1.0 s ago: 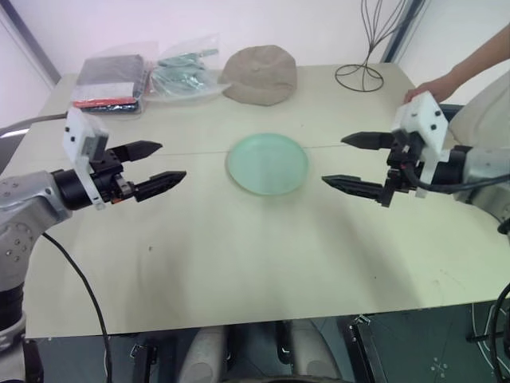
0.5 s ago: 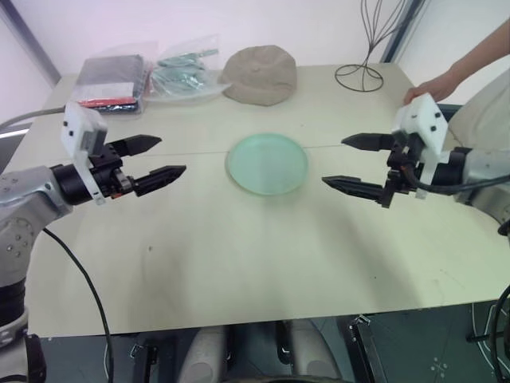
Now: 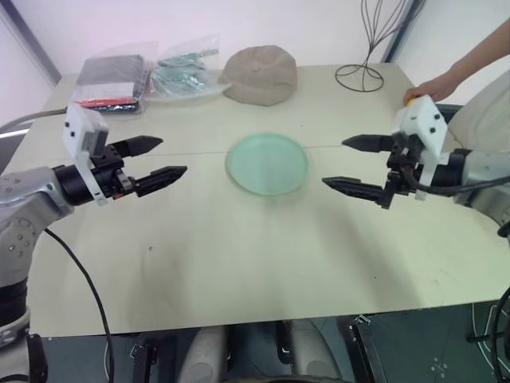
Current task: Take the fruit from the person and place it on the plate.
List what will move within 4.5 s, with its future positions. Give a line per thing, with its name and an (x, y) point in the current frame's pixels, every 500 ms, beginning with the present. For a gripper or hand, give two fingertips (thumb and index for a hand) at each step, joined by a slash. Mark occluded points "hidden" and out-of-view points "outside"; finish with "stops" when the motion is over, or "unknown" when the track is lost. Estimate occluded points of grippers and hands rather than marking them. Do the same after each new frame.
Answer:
yellow banana: (419, 121) (336, 58) (295, 70) (300, 64) (294, 77) (289, 90) (274, 126) (261, 163) (264, 158) (264, 159)
right gripper: (342, 143)/(322, 180) (343, 141)/(323, 179) (342, 109)/(316, 145) (308, 85)/(277, 113) (299, 95)/(275, 113) (290, 105)/(273, 113) (273, 136)/(258, 141) (261, 168)/(247, 172) (262, 162)/(248, 164) (260, 155)/(245, 157)
human hand: (419, 103)/(404, 104) (342, 43)/(323, 36) (305, 49)/(271, 45) (311, 45)/(277, 40) (353, 66)/(331, 61) (395, 86)/(385, 82) outside outside outside outside

